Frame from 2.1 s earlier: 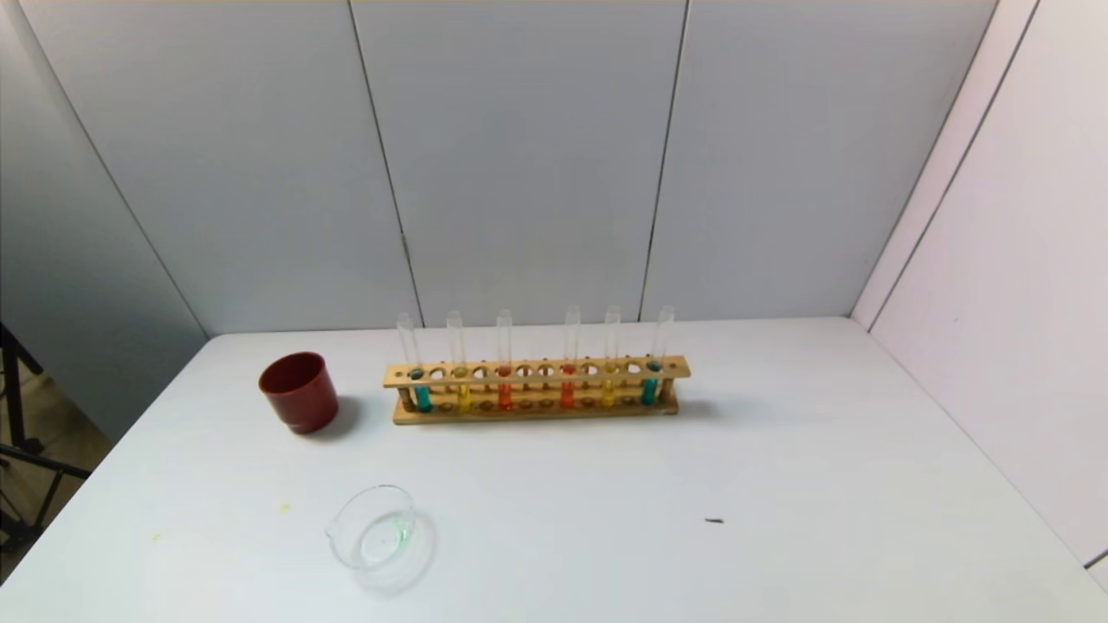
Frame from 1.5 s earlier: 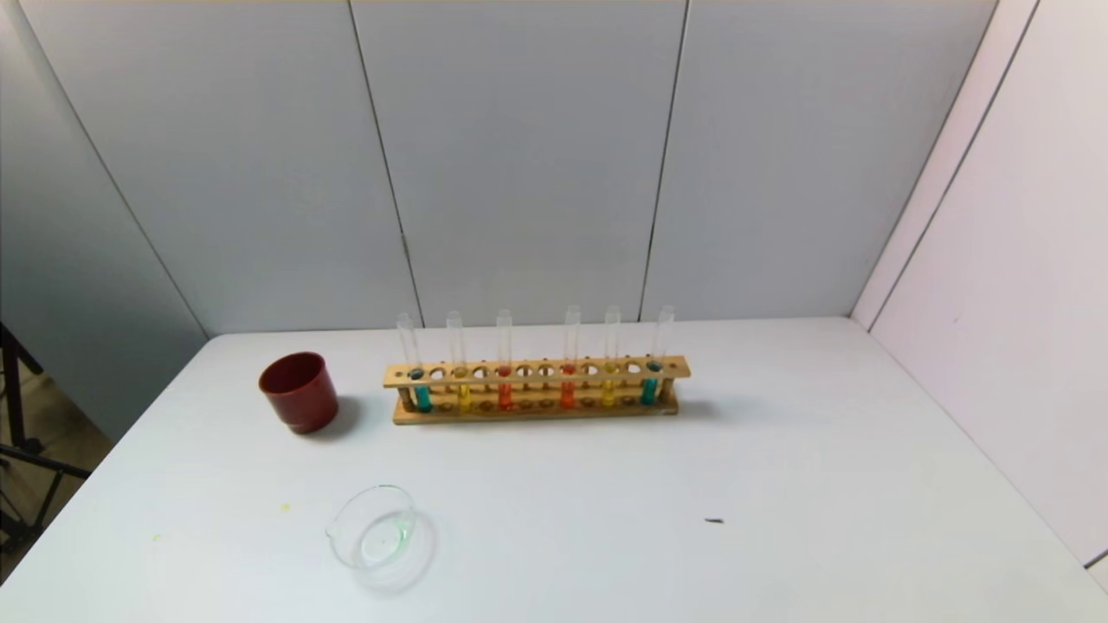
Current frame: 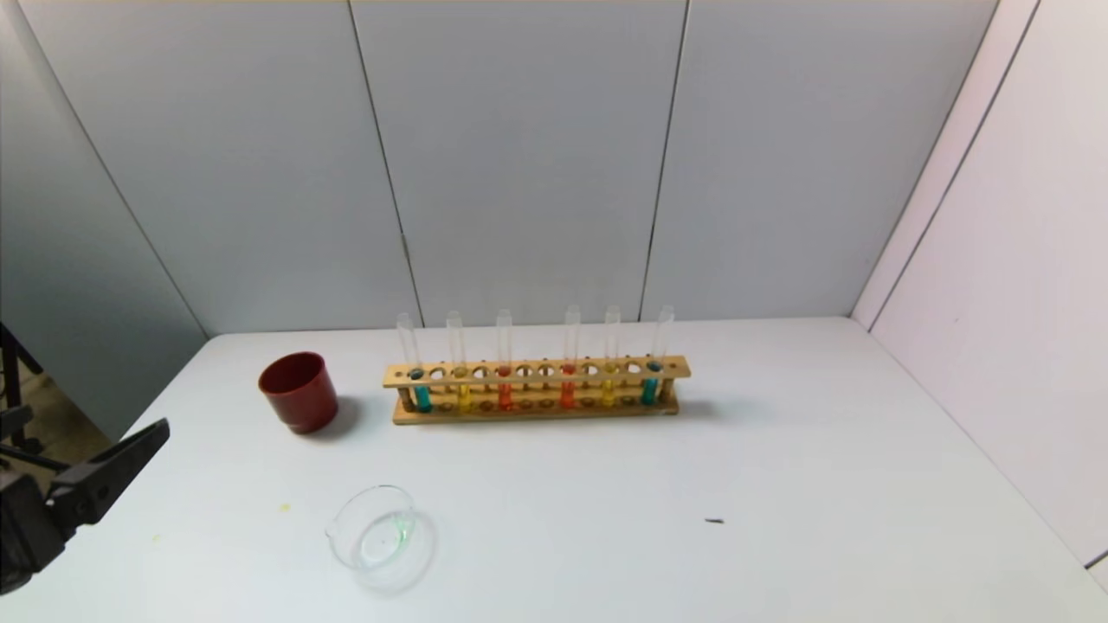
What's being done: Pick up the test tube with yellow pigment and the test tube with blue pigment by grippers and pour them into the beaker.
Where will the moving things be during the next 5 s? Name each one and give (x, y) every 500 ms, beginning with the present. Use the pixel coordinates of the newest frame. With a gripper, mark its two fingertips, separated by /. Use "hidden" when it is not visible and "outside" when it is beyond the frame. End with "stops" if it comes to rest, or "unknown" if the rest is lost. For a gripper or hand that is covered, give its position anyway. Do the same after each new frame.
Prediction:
test tube with blue pigment: (414, 363) (414, 363) (414, 363) (414, 363) (414, 363) (414, 363) (412, 363) (409, 363) (408, 359) (406, 346) (397, 332)
robot's left gripper: (46, 415)/(169, 424) (195, 365)/(291, 381) (301, 353)/(380, 371) (341, 347)/(414, 363) (366, 338)/(433, 352) (373, 328)/(438, 340) (387, 336)/(430, 344) (404, 341)/(414, 342) (402, 335)/(413, 337) (405, 322)/(415, 324) (401, 301)/(411, 304)

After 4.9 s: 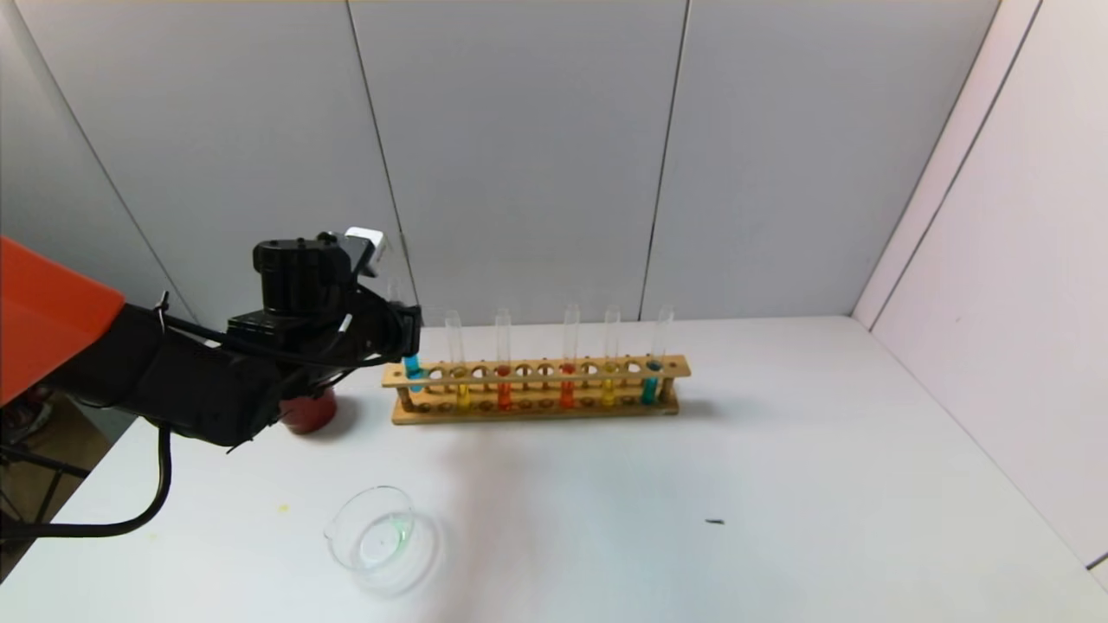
test tube with blue pigment: (403, 334) (379, 326) (355, 317) (325, 334) (283, 400) (240, 466) (221, 516) (236, 543) (250, 561) stops
robot's left gripper: (402, 307)/(412, 309) (396, 279)/(407, 281) (382, 262)/(394, 264) (315, 301)/(328, 307) (261, 391)/(273, 401) (250, 454)/(260, 467) (273, 480)/(281, 493) (288, 508)/(294, 522) (299, 524)/(304, 539) (308, 537)/(312, 552) (308, 538)/(312, 553)

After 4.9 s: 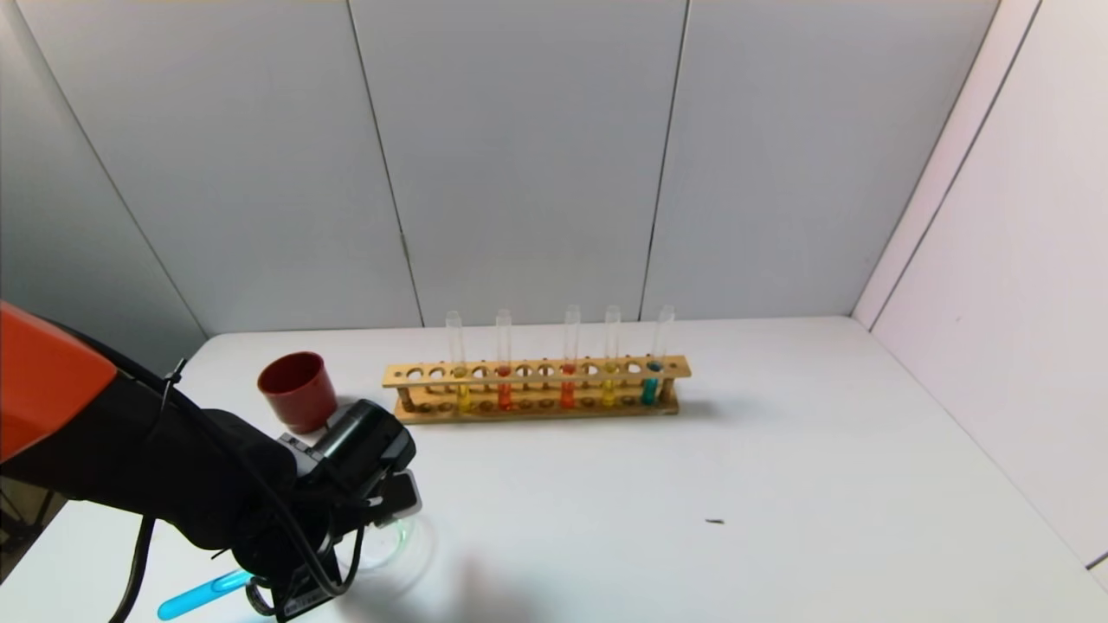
test tube with blue pigment: (260, 569) (245, 555) (227, 554) (212, 557) (225, 547) (230, 539) (235, 531) (240, 524) (248, 519) stops
robot's left gripper: (308, 541)/(311, 556) (295, 529)/(298, 544) (280, 531)/(281, 548) (265, 536)/(265, 554) (278, 528)/(277, 546) (290, 520)/(289, 537) (298, 512)/(296, 529) (288, 516)/(284, 533) (297, 513)/(293, 530) stops

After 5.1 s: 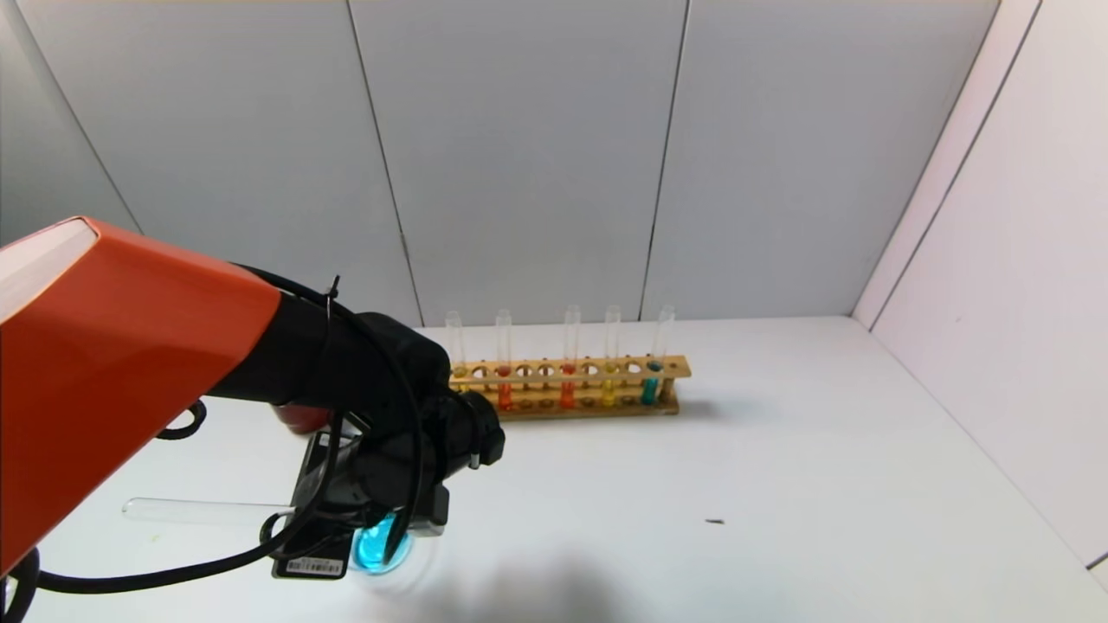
test tube with blue pigment: (251, 514) (245, 520) (244, 519) (255, 526) (268, 535) (261, 514) (192, 476) (216, 414) (236, 360) (250, 319) (266, 305)
robot's left gripper: (300, 513)/(295, 530) (294, 515)/(290, 532) (295, 512)/(291, 530) (301, 521)/(297, 539) (310, 530)/(306, 547) (316, 502)/(314, 519) (248, 447)/(254, 462) (260, 380)/(272, 389) (262, 325)/(276, 330) (257, 292)/(272, 294) (268, 275)/(282, 275)

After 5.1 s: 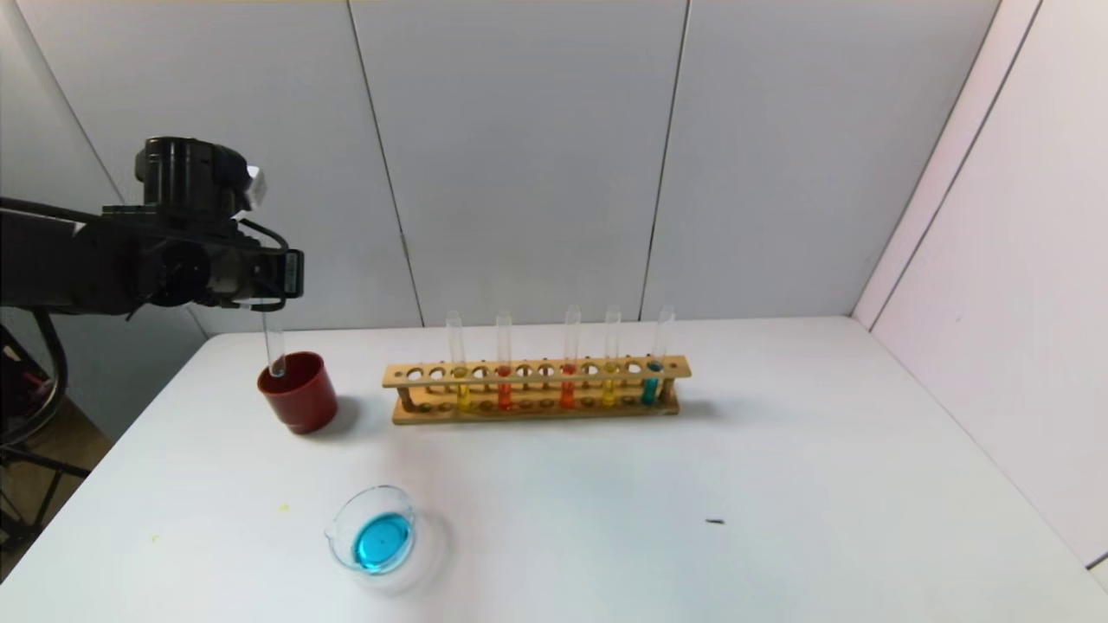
test tube with blue pigment: (268, 303) (272, 311) (273, 332) (278, 343) (285, 351) (291, 358) (295, 360) stops
robot's left gripper: (270, 275)/(284, 276) (271, 275)/(284, 275) (274, 300)/(287, 299) (277, 320)/(289, 319) (278, 338)/(290, 337) (275, 346)/(292, 345) (243, 328)/(311, 321) (228, 304)/(313, 297) (288, 325)/(375, 327) (369, 351)/(453, 361) (403, 342)/(483, 350)

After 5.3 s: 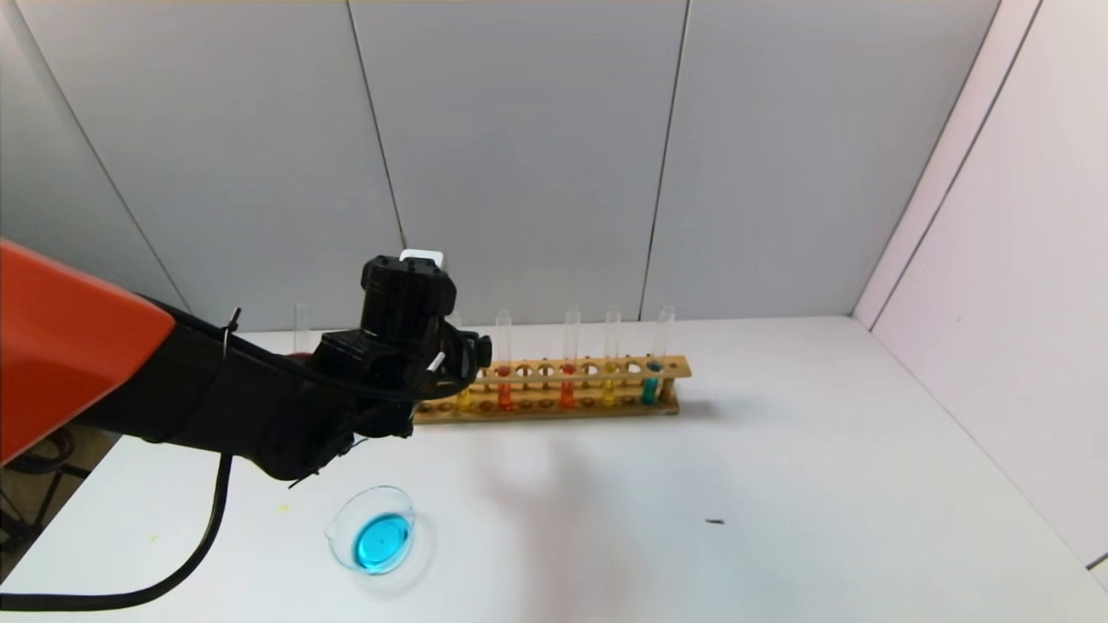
test tube with yellow pigment: (459, 362) (459, 362) (459, 362) (459, 362) (459, 359) (458, 352) (455, 336) (451, 321) (429, 309) (385, 298) (353, 291)
robot's left gripper: (407, 335)/(485, 341) (415, 329)/(487, 333) (421, 328)/(491, 331) (437, 337)/(474, 339) (451, 337)/(462, 338) (449, 327)/(460, 328) (446, 309)/(458, 309) (445, 293)/(457, 293) (443, 274)/(456, 275) (418, 254)/(432, 255) (332, 261)/(348, 264)

